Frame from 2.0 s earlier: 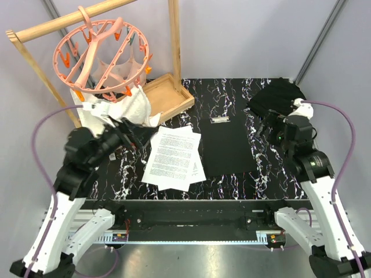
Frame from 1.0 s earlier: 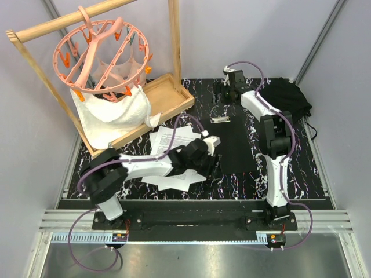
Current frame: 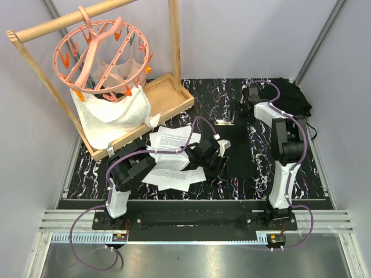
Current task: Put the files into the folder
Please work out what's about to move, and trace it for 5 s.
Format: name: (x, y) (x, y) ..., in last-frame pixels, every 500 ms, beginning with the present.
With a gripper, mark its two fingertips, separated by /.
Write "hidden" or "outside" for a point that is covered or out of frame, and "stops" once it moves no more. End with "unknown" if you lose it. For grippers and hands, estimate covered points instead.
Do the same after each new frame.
black clipboard folder: (228, 148) (227, 143) (227, 143) (227, 143) (234, 144) (243, 144) (245, 142) (245, 142) (244, 142) (243, 142) (247, 148)
robot's left gripper: (221, 176)/(227, 179) (218, 170)/(225, 172) (215, 173)/(223, 176) (216, 172)/(223, 174) (215, 170)/(222, 172) (217, 158)/(224, 159) (209, 162)/(218, 164) (213, 168)/(222, 171) (216, 166)/(225, 169) (215, 164)/(224, 166) (211, 164)/(221, 166)
robot's right gripper: (229, 122)/(244, 124) (244, 142)/(261, 147) (229, 103)/(243, 105) (222, 109)/(232, 111) (234, 117)/(245, 120) (247, 142)/(259, 149) (252, 113)/(263, 115) (254, 120)/(260, 119) (254, 123)/(260, 122) (262, 131)/(262, 131) (269, 146)/(272, 147)

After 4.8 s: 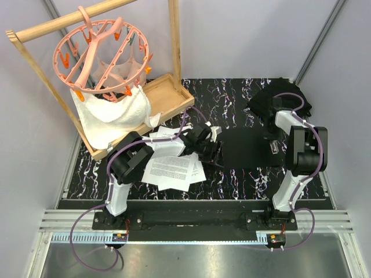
black clipboard folder: (250, 148) (244, 148) stops
printed paper sheets: (172, 158) (172, 158) (172, 158) (172, 158) (172, 158) (173, 158) (173, 159) (173, 157) (173, 157) (175, 157) (186, 144)
robot's left gripper: (214, 164)/(224, 165) (204, 150)/(215, 155) (176, 154)/(188, 154) (173, 166)/(182, 164) (173, 166)/(181, 164) (172, 166)/(181, 164) (171, 167)/(179, 165) (171, 167)/(179, 166) (171, 168)/(179, 166) (171, 168)/(179, 166) (170, 159)/(181, 160)
robot's right gripper: (271, 143)/(271, 143) (254, 137)/(266, 137) (196, 126)/(211, 126) (187, 132)/(197, 127) (184, 139)/(193, 133) (182, 140)/(192, 137) (181, 141)/(191, 144) (178, 136)/(186, 139) (178, 134)/(183, 133) (179, 135)/(182, 134) (184, 130)/(184, 130)

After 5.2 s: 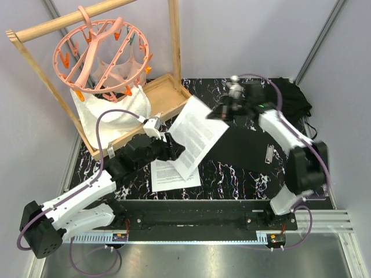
black clipboard folder: (242, 148) (242, 148) (242, 148) (241, 148) (235, 149) (234, 149) (233, 149) stops
printed paper sheets: (193, 137) (227, 150) (236, 148) (234, 149) (228, 150) (227, 151) (224, 151) (216, 152) stops
robot's left gripper: (173, 146)/(184, 148) (207, 144)/(218, 146) (225, 144)/(234, 146) (220, 146)/(229, 147) (214, 148)/(223, 149) (220, 142)/(230, 142) (219, 142)/(231, 143) (220, 143)/(231, 144) (222, 147)/(233, 149) stops
robot's right gripper: (209, 118)/(209, 118) (254, 148)/(254, 148) (261, 152)/(261, 152) (262, 132)/(275, 145) (256, 135)/(268, 144) (250, 134)/(266, 141) (242, 133)/(257, 138) (247, 135)/(265, 141) (256, 149)/(265, 152) (257, 154)/(262, 155) (258, 154)/(258, 154)

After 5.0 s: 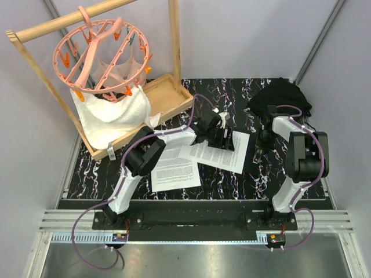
black clipboard folder: (231, 148) (230, 147) (230, 147) (230, 147) (227, 146) (227, 145) (225, 144) stops
robot's left gripper: (223, 148)/(234, 150) (226, 148)/(236, 150) (226, 148)/(236, 150) (226, 149)/(236, 150) (228, 149)/(238, 151) (226, 149)/(236, 150) (223, 147)/(233, 148) (222, 146)/(233, 147) (225, 145)/(235, 146) (225, 146)/(235, 147) (219, 143)/(229, 144)
robot's right gripper: (258, 154)/(259, 155) (249, 153)/(249, 153) (254, 142)/(258, 143) (254, 145)/(256, 145) (251, 145)/(251, 145) (251, 150)/(251, 150) (249, 146)/(249, 146) (247, 141)/(247, 141) (247, 140)/(247, 140) (247, 143)/(247, 143) (248, 144)/(248, 144)

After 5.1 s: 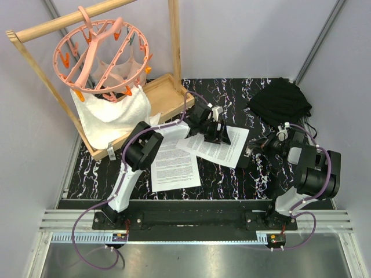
printed paper sheet: (174, 161) (174, 161) (173, 161) (173, 161) (173, 161) (173, 161) (173, 162) (173, 162) (173, 157) (176, 154) (176, 153)
robot's left gripper: (220, 143)/(230, 144) (224, 145)/(236, 145) (225, 143)/(238, 151) (224, 154)/(232, 169) (227, 154)/(232, 165) (230, 159)/(232, 163) (231, 159)/(232, 161) (231, 158)/(232, 160) (229, 157)/(229, 159) stops

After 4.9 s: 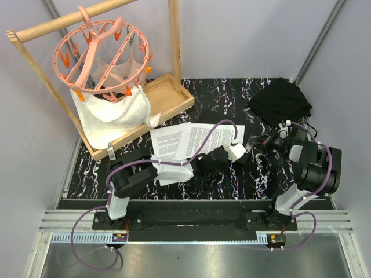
black clipboard folder: (224, 138) (224, 137) (224, 136) (224, 136) (224, 136) (222, 140) (218, 144) stops
printed paper sheets: (211, 143) (213, 144) (213, 144) (212, 147) (214, 148) (208, 152) (205, 158) (209, 161) (209, 161) (210, 161) (209, 158)
printed paper sheet: (176, 153) (176, 153) (176, 154) (177, 155) (177, 156) (175, 158) (175, 172) (178, 176) stops
robot's left gripper: (227, 156)/(227, 156) (230, 159)/(230, 159) (229, 158)/(229, 158) (230, 161)/(230, 161) (234, 162)/(234, 162) (223, 154)/(234, 168) (202, 139)/(216, 143) (174, 150)/(190, 150) (170, 158)/(184, 155) (174, 151)/(186, 148) (182, 145)/(184, 145)
robot's right gripper: (249, 140)/(249, 140) (249, 139)/(249, 139) (249, 139)/(249, 139) (249, 139)/(249, 139) (249, 139)/(249, 139) (247, 144)/(247, 144) (242, 143)/(242, 143) (233, 141)/(247, 142) (220, 141)/(231, 142) (220, 141)/(229, 142) (216, 140)/(226, 141)

